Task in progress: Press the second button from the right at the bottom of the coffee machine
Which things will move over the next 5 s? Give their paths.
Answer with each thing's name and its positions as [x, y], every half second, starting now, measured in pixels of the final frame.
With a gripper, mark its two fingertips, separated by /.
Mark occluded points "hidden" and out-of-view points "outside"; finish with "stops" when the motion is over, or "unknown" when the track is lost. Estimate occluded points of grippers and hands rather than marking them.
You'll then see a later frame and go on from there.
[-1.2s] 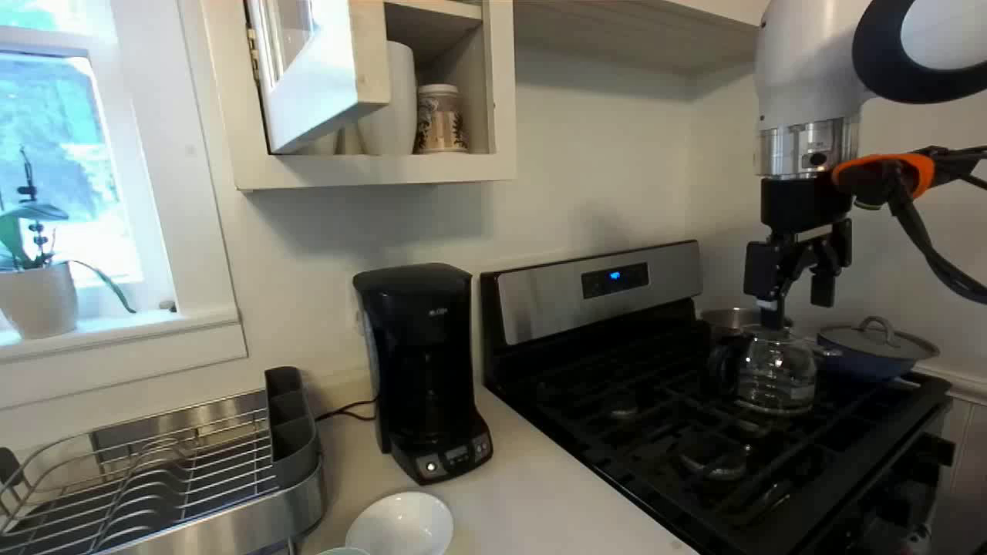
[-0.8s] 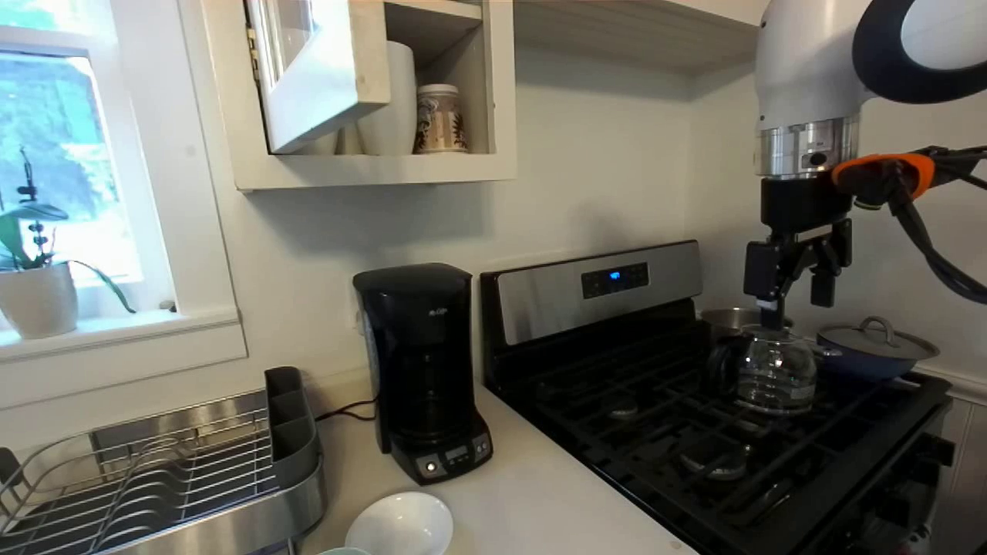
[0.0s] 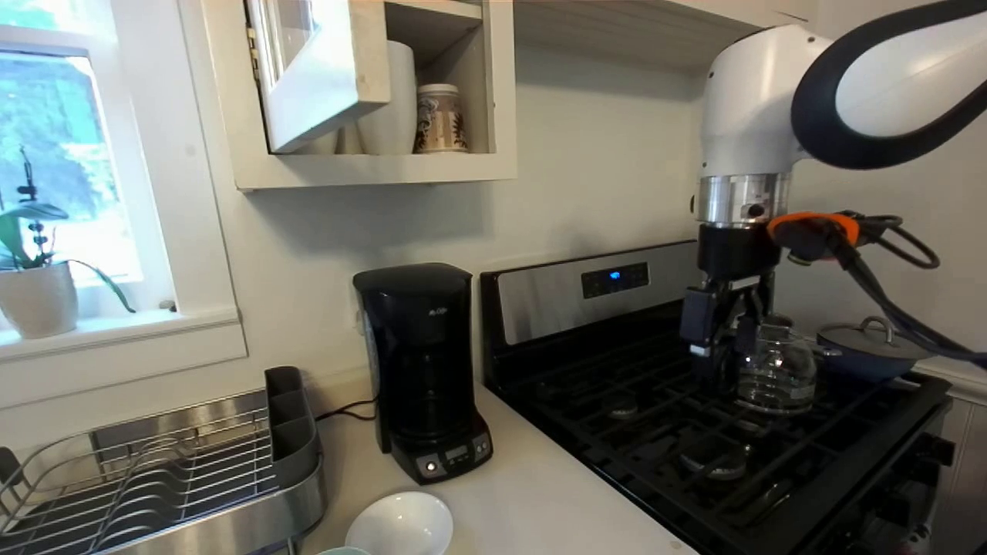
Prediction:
gripper: [745, 350]/[706, 370] [657, 403]/[627, 416] [569, 419]/[560, 421] [550, 427]/[550, 427] [553, 430]/[553, 430] [542, 449]/[541, 449] [518, 454]/[518, 454] [503, 445]/[502, 445] [493, 449]/[493, 449] stops

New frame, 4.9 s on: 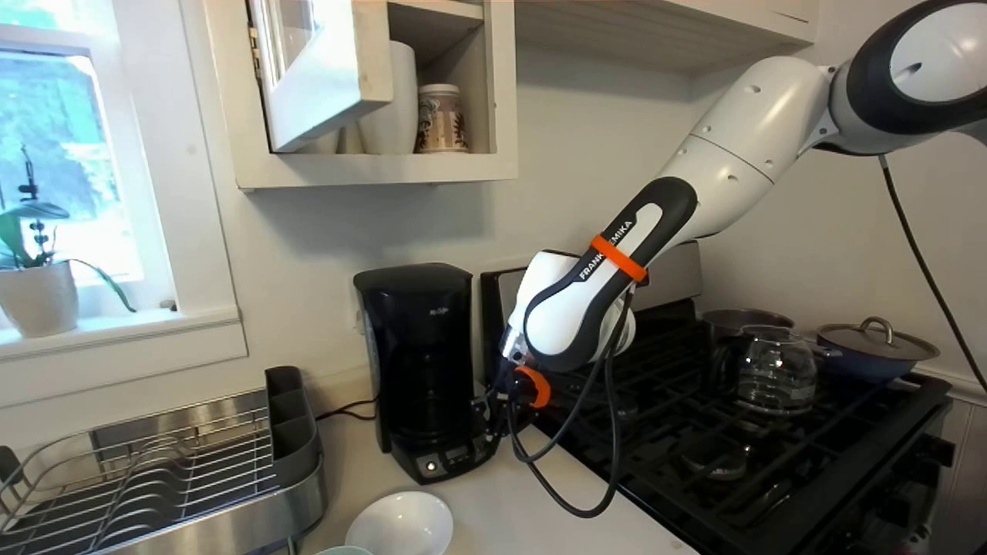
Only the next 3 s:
gripper: [489, 451]/[488, 451] [487, 449]/[486, 449] [478, 443]/[477, 443] [476, 443]/[476, 443] [501, 419]/[501, 419] [542, 424]/[542, 424] [581, 388]/[563, 388]

